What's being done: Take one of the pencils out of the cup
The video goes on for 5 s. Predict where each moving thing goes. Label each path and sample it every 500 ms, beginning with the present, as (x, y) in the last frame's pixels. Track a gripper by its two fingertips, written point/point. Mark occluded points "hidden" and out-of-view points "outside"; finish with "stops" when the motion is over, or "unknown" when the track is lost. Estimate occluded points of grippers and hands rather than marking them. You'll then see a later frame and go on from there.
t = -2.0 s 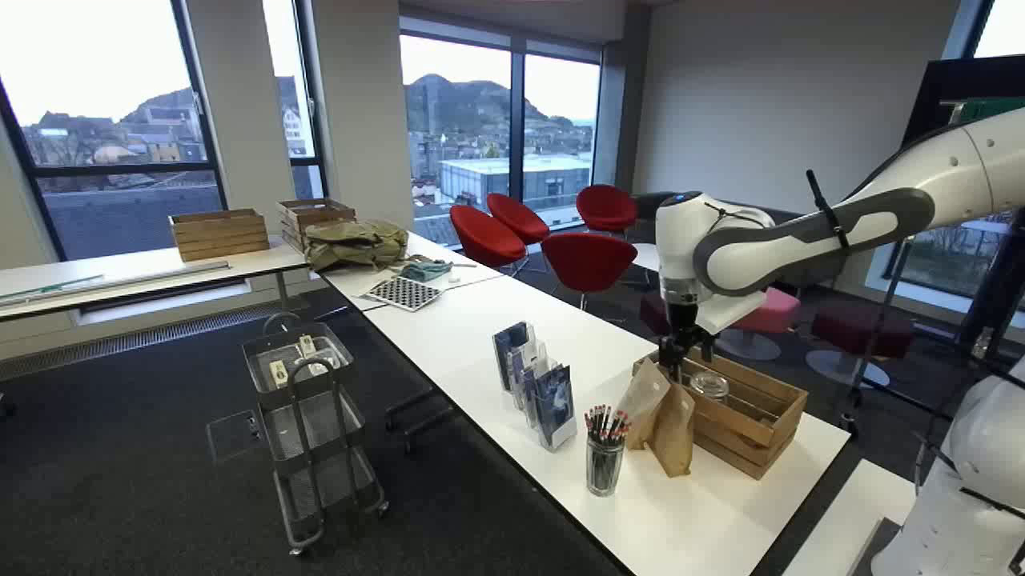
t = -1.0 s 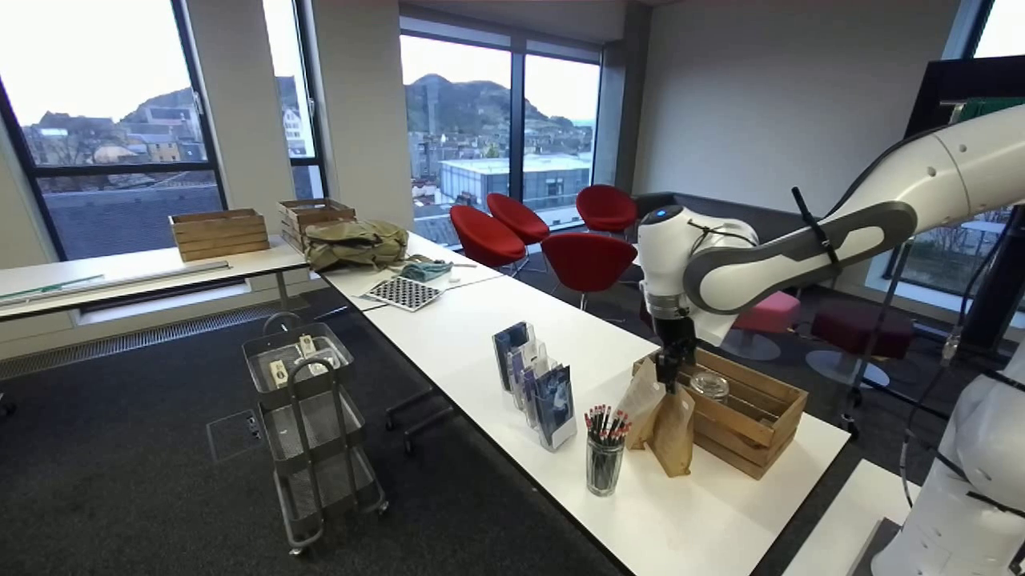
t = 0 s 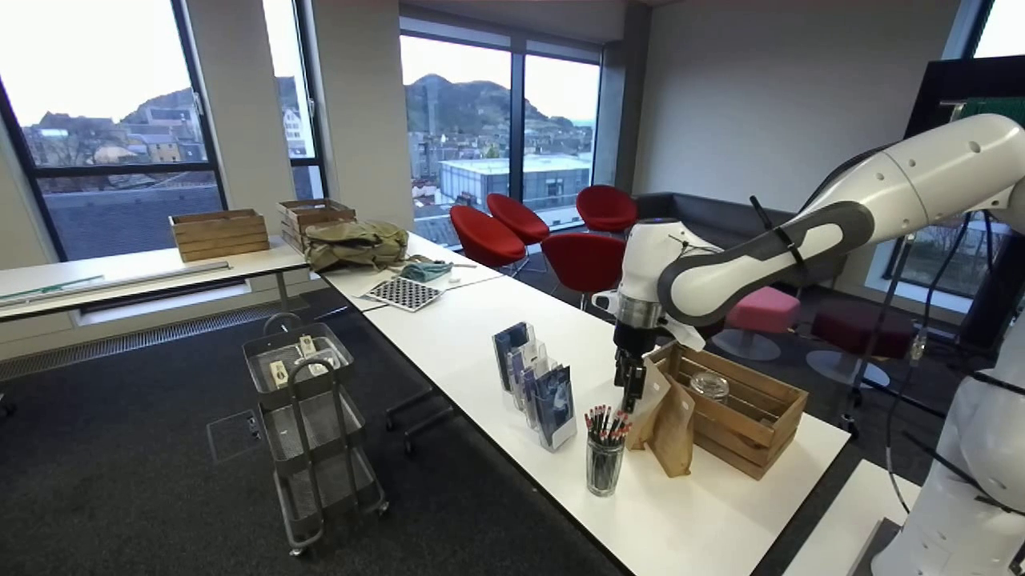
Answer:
gripper: (618, 384)/(625, 410) (625, 398)/(633, 423) (623, 401)/(632, 425) (622, 401)/(629, 426) (617, 394)/(614, 416) (609, 402)/(605, 423) (609, 403)/(604, 424) (610, 402)/(606, 423) (610, 408)/(606, 427) (606, 415)/(603, 423) (603, 417)/(603, 419)

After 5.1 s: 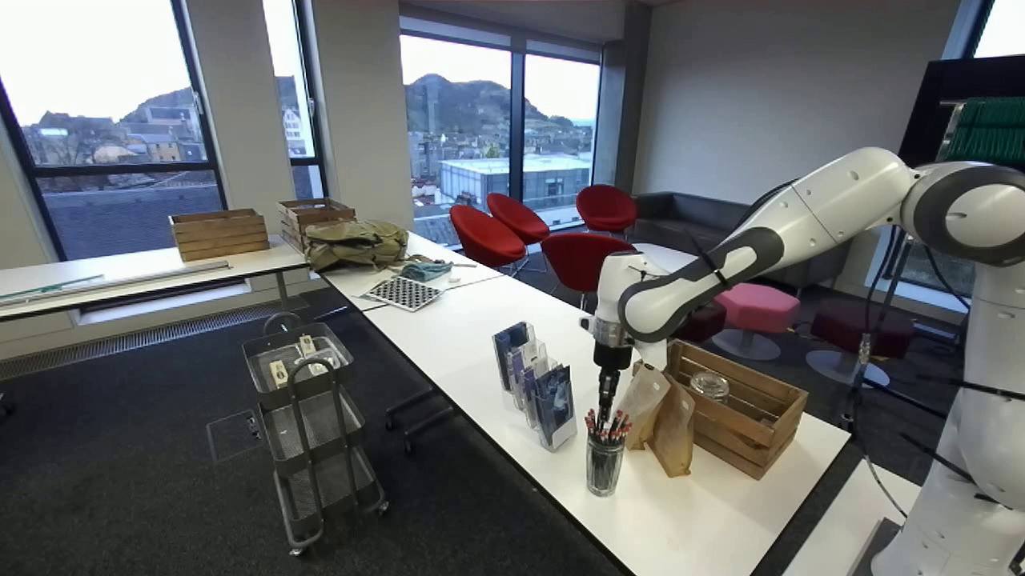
black pencil: (601, 450) (596, 445) (606, 426) (614, 407) (622, 392) (647, 387) (685, 390) (705, 412) (702, 453) (674, 481) (655, 477)
gripper: (603, 417)/(603, 419) (599, 408)/(599, 410) (610, 390)/(610, 392) (621, 371)/(621, 373) (628, 355)/(628, 357) (637, 341)/(638, 343) (671, 345)/(671, 348) (718, 381)/(719, 383) (693, 417)/(693, 418) (673, 439)/(673, 440) (658, 434)/(658, 434)

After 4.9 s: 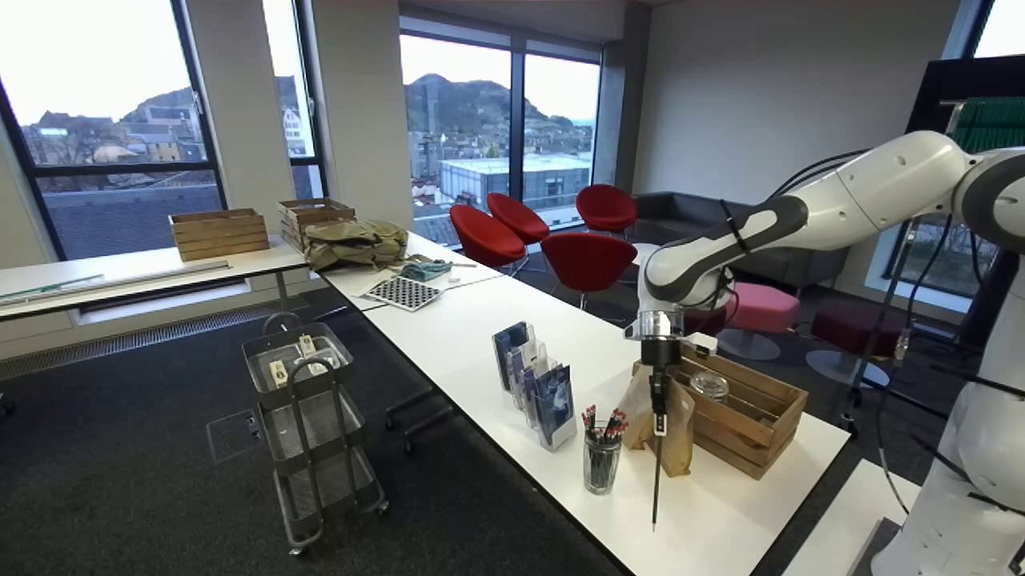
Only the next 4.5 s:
black pencil: (657, 477) (648, 477) (643, 477) (646, 478) (648, 478) (648, 480) (631, 497) (620, 506) stops
gripper: (662, 435)/(661, 435) (649, 436)/(648, 436) (650, 443)/(649, 443) (653, 444)/(652, 444) (654, 444)/(653, 445) (654, 444)/(653, 444) (657, 440)/(650, 444) (660, 433)/(649, 440) (670, 417)/(654, 432) (663, 395)/(648, 415)

